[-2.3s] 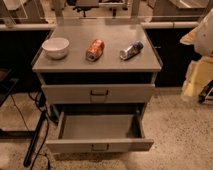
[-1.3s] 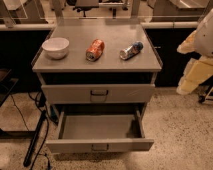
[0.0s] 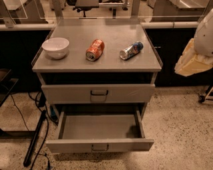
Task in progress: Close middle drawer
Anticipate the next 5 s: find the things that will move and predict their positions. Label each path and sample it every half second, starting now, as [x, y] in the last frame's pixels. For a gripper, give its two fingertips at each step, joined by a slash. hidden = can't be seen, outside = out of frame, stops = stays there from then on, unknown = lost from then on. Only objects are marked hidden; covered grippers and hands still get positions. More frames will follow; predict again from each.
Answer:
robot gripper: [176, 72]/[176, 67] [176, 77]/[176, 72] [171, 92]/[172, 87] [162, 114]/[164, 109] [159, 120]/[161, 115] [152, 126]/[153, 122] [148, 129]/[150, 124] [145, 140]/[147, 136] [141, 147]/[143, 143] [137, 151]/[138, 147] [136, 154]/[137, 150]

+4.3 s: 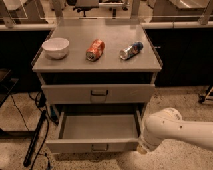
gray drawer with black handle: [100, 129] [100, 129] [100, 129] [100, 129] [100, 127] [100, 124] [100, 122] [100, 119] [100, 117] [100, 115] [100, 112]
robot gripper: [137, 150]/[138, 146] [136, 153]/[137, 149] [134, 152]/[135, 148] [132, 148]/[133, 145] [129, 145]/[130, 142] [128, 143]/[129, 140] [126, 141]/[127, 138] [125, 136]/[126, 133] [125, 133]/[126, 130] [126, 129]/[127, 126] [127, 125]/[128, 122]

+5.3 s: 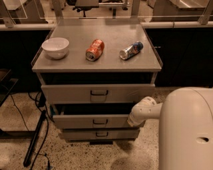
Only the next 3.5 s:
robot gripper: [128, 123]/[129, 120] [129, 121]/[130, 118] [129, 119]/[130, 116] [130, 119]/[131, 116] [132, 121]/[133, 118] [136, 125]/[137, 122] [140, 129]/[141, 125] [141, 129]/[142, 125]

